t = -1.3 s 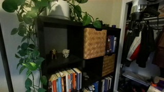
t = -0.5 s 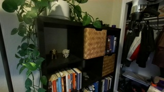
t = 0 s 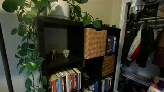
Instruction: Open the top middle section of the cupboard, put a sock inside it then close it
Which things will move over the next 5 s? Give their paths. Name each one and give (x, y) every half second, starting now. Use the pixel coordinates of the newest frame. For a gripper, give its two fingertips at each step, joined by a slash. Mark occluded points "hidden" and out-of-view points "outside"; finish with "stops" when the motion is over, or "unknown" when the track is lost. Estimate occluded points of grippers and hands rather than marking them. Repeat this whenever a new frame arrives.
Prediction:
gripper: (135, 36)/(129, 36) (127, 33)/(120, 33) (121, 29)/(115, 29) (117, 29)/(111, 28) (116, 28)/(109, 27) (116, 29)/(108, 27) (115, 30)/(107, 29) (112, 31)/(105, 28) (110, 33)/(103, 30) (108, 34)/(101, 31) (108, 35)/(102, 32)

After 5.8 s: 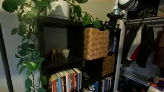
gripper: (113, 33)/(105, 31) (115, 32)/(107, 30) (115, 30)/(107, 28) (112, 24)/(105, 21) (106, 24)/(100, 20) (104, 24)/(98, 21) (103, 25)/(97, 23) (101, 25)/(97, 24) (100, 25)/(98, 25) (100, 22)/(100, 22) (102, 20)/(101, 20)

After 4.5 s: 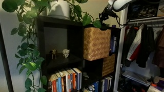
black sock: (101, 23) (102, 24) (103, 25) (104, 27) hidden hidden hidden hidden hidden hidden hidden
gripper: (100, 22)/(100, 22) (102, 20)/(101, 20) (104, 20)/(104, 20) (104, 24)/(103, 24) (102, 28)/(101, 28) (102, 28)/(99, 27) (105, 25)/(98, 22) (110, 23)/(103, 21) (110, 27)/(106, 26) (107, 31)/(107, 31) (105, 34)/(105, 34)

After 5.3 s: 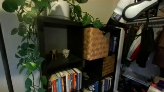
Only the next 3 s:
gripper: (104, 35)/(104, 35) (102, 35)/(101, 35) (100, 35)/(99, 35) (99, 35)/(98, 35) (101, 34)/(99, 34) (109, 29)/(103, 28) (115, 27)/(107, 26)

